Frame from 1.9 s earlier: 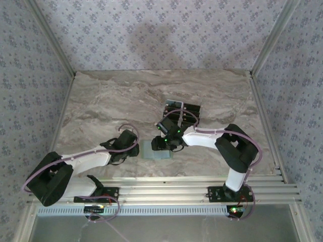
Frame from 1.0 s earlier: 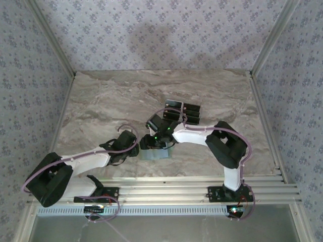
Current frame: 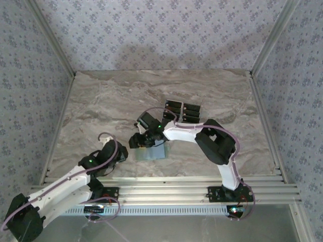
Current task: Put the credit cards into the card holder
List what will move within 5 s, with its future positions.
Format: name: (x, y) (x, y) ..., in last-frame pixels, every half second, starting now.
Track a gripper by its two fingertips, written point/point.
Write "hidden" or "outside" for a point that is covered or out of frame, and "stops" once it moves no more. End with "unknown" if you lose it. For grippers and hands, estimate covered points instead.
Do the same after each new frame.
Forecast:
clear tiered stand with black cards: (181, 115) (181, 115) (181, 115) (181, 115) (181, 115) (181, 115) (184, 112) (188, 108) stops
black credit card: hidden hidden hidden (189, 126) (189, 126) (189, 126) (185, 126) (181, 125) (178, 119) (169, 131) (161, 141)
black credit card: (170, 124) hidden hidden (170, 124) (170, 124) (170, 124) (172, 118) (175, 112) hidden (176, 111) (176, 111)
robot's left gripper: (117, 153)/(124, 150) (116, 154)/(123, 151) (117, 151)/(131, 147) (120, 143)/(136, 138) (120, 142)/(137, 137) (120, 142)/(137, 137) (121, 141)/(137, 137) (121, 141)/(137, 136) (120, 141)/(137, 136) (121, 144)/(138, 141) (122, 149)/(140, 149)
robot's right gripper: (131, 147)/(138, 147) (133, 136)/(140, 136) (174, 127)/(182, 125) (185, 121)/(192, 118) (183, 122)/(189, 118) (185, 124)/(190, 120) (188, 125)/(190, 123) (189, 124)/(189, 124) (184, 116)/(185, 116) (171, 127)/(172, 127) (164, 144)/(164, 144)

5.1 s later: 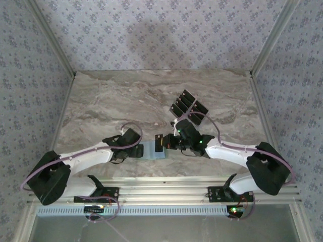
black credit card: (159, 143) (155, 144) (153, 147) (152, 148) (154, 148) (155, 149) (154, 148) (152, 147) (151, 149) stops
robot's right gripper: (162, 142)/(162, 142) (158, 143)/(158, 143) (157, 146)/(157, 146) (156, 147)/(156, 147) (157, 148)/(157, 148) (159, 148)/(159, 148) (159, 148)/(159, 148) (155, 145)/(155, 145) (154, 147)/(155, 147) stops

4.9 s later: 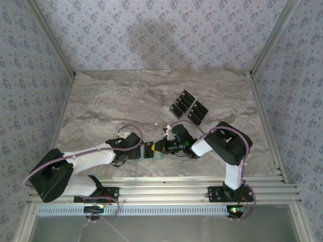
light green card holder with clear sleeves: (148, 151) (149, 151) (149, 151) (150, 151) (153, 150) (156, 149) stops
black credit card: (149, 150) (148, 150) (148, 150) (148, 150) (151, 149) (155, 148) (155, 148) (153, 148) (151, 149) stops
robot's right gripper: (152, 149)/(153, 149) (150, 148)/(151, 148) (147, 147)/(151, 148) (152, 147)/(157, 149) (157, 146)/(164, 147) (163, 146)/(163, 146) (163, 148)/(163, 148) (160, 149)/(160, 149) (157, 149)/(157, 149) (156, 149)/(156, 149) (163, 148)/(164, 148)

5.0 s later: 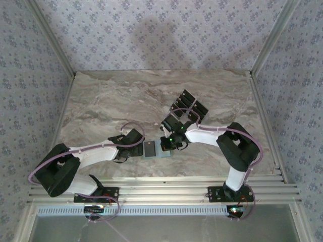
robot's left gripper: (122, 150)/(138, 149) (122, 150)/(138, 149) (122, 150)/(138, 149) (122, 150)/(138, 149) (122, 150)/(138, 149) (122, 150)/(138, 149) (120, 148)/(138, 147) (124, 147)/(142, 147) (128, 147)/(145, 147) (132, 149)/(149, 151) (138, 149)/(154, 151)
robot's right gripper: (163, 148)/(164, 148) (158, 145)/(158, 145) (156, 147)/(156, 147) (156, 149)/(157, 149) (156, 149)/(156, 149) (155, 150)/(155, 150) (157, 142)/(163, 141) (161, 146)/(167, 144) (158, 148)/(165, 146) (155, 147)/(162, 146) (155, 147)/(162, 146)

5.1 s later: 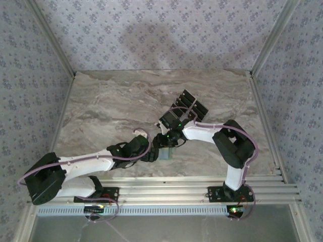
robot's left gripper: (139, 148)/(155, 151) (140, 149)/(156, 153) (139, 149)/(154, 153) (139, 149)/(154, 153) (138, 149)/(154, 152) (128, 146)/(146, 148) (118, 142)/(137, 139) (124, 123)/(142, 120) (123, 123)/(140, 119) (121, 129)/(139, 125) (123, 129)/(140, 124)
robot's right gripper: (155, 147)/(162, 146) (155, 147)/(162, 146) (160, 146)/(167, 146) (160, 147)/(167, 148) (156, 146)/(163, 147) (150, 144)/(157, 144) (142, 135)/(149, 135) (156, 126)/(163, 127) (179, 110)/(186, 109) (175, 109)/(181, 106) (176, 111)/(182, 108)

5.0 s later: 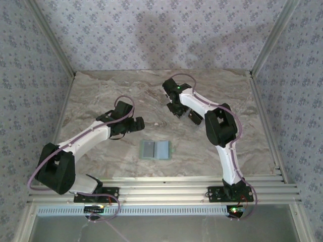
black credit card: (176, 111) (175, 110) (174, 111) (170, 113) (164, 133) (161, 141) (159, 145) (158, 146) stops
robot's left gripper: (123, 129)/(140, 125) (123, 130)/(140, 126) (123, 131)/(140, 126) (126, 134)/(143, 132) (126, 142)/(144, 144) (126, 144)/(143, 146) (124, 146)/(141, 147) stops
robot's right gripper: (176, 111)/(182, 108) (176, 109)/(178, 108) (176, 108)/(177, 108) (173, 100)/(173, 100) (165, 138)/(166, 138) (164, 143)/(164, 143) (163, 145)/(163, 145) (161, 145)/(161, 146) (161, 147)/(162, 147) stops

